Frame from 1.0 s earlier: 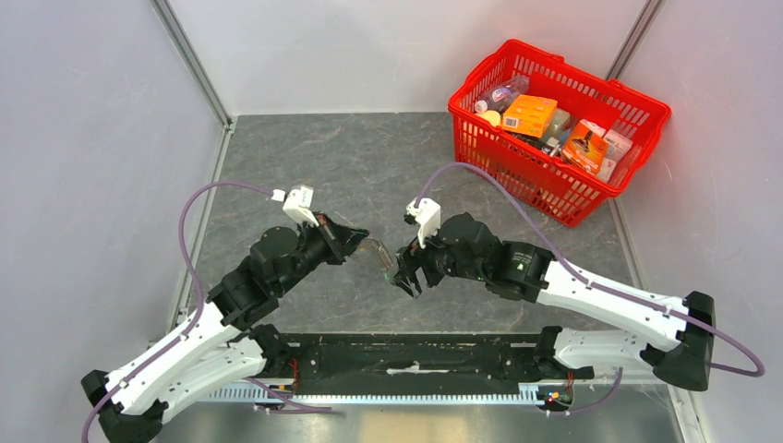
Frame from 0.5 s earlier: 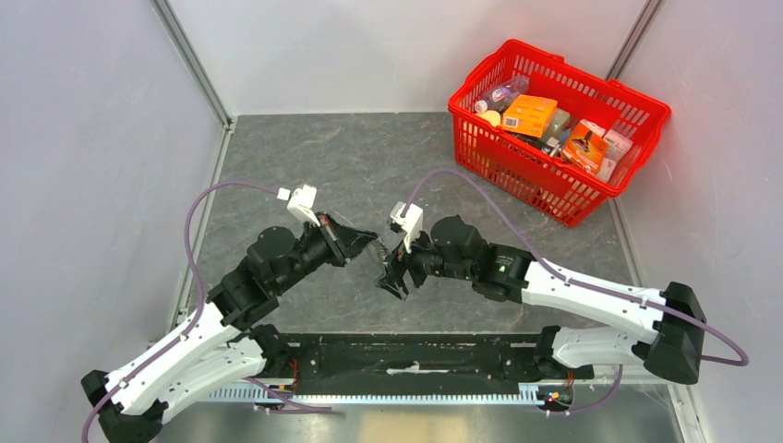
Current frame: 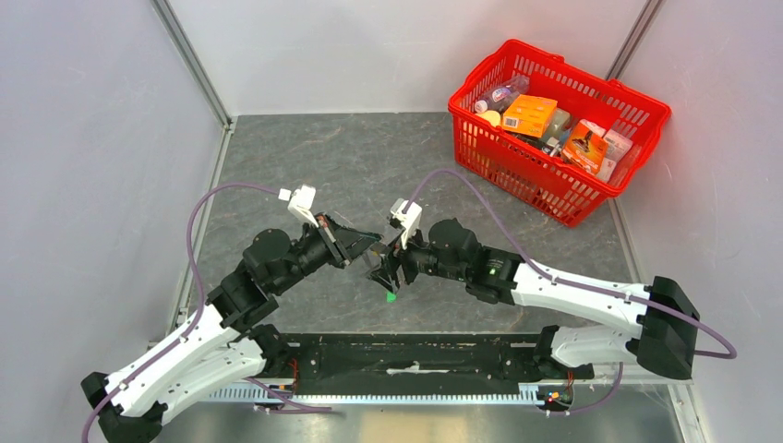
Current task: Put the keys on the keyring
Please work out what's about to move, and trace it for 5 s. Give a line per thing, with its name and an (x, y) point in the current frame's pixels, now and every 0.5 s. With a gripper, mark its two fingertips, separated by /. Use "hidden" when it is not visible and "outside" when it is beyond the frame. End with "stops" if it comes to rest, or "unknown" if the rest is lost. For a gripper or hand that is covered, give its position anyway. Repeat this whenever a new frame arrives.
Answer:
large metal keyring: (369, 250) (369, 250) (377, 247) (387, 241) (408, 235) (397, 244) (394, 248) (394, 250) stops
key with green tag: (390, 295) (393, 289) (389, 285) (393, 282) (399, 272) (388, 278) (388, 279) (388, 279) (388, 279) (374, 287) (373, 288)
key with yellow tag: hidden (373, 253) hidden hidden hidden hidden hidden hidden hidden (423, 228) (423, 228)
robot's left gripper: (378, 234)/(378, 234) (378, 234)/(378, 234) (378, 232)/(378, 232) (361, 234)/(372, 231) (349, 236)/(360, 233) (347, 238)/(359, 236) (344, 239)/(355, 236) (344, 239)/(355, 236) (344, 239)/(355, 236) (344, 239)/(355, 236) (339, 243)/(355, 240)
robot's right gripper: (368, 272)/(383, 251) (375, 265)/(380, 259) (380, 262)/(381, 260) (389, 254)/(390, 253) (400, 238)/(401, 238) (393, 244)/(394, 245) (391, 249)/(392, 249) (390, 248)/(397, 254) (395, 250)/(404, 257) (421, 248)/(439, 255) (452, 235)/(481, 238)

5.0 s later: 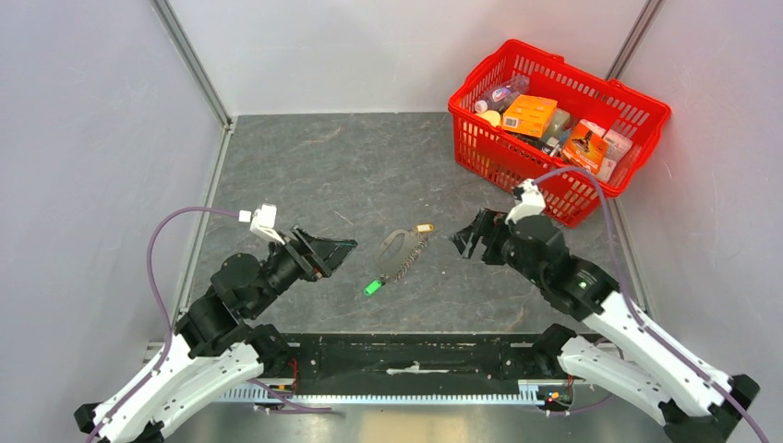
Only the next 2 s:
robot's left gripper: (338, 243)/(355, 240) (327, 244)/(346, 242) (323, 242)/(344, 243) (328, 238)/(350, 240) (330, 236)/(353, 238)
robot's right gripper: (453, 235)/(482, 238) (492, 236)/(525, 238) (498, 236)/(533, 238) stops

